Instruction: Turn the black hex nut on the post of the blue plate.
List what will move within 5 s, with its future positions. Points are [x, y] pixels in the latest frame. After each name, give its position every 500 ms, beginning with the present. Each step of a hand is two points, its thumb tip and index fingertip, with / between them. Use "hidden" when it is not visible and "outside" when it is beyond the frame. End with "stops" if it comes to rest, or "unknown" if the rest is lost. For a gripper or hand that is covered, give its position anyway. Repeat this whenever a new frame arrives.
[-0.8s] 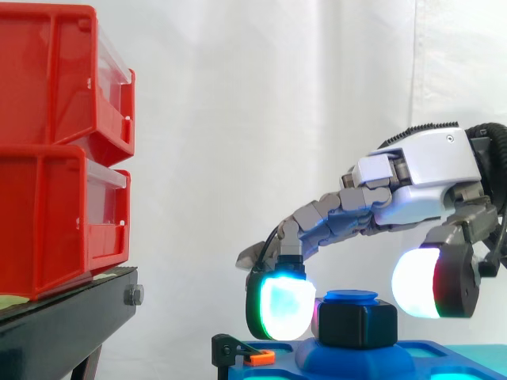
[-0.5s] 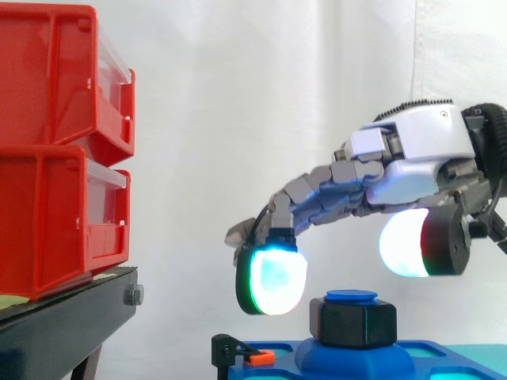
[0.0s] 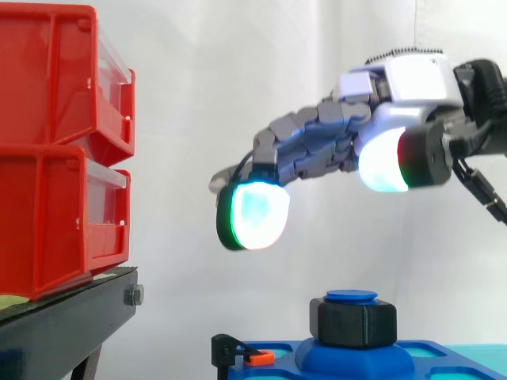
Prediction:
five-fingered robot hand with glowing fingertip sensors: [381, 169]/[261, 229] [474, 113]/[350, 192] [490, 132]/[395, 183] [505, 150]/[440, 174] [505, 150]/[426, 165] [505, 150]/[417, 159] [505, 150]/[414, 154] stops

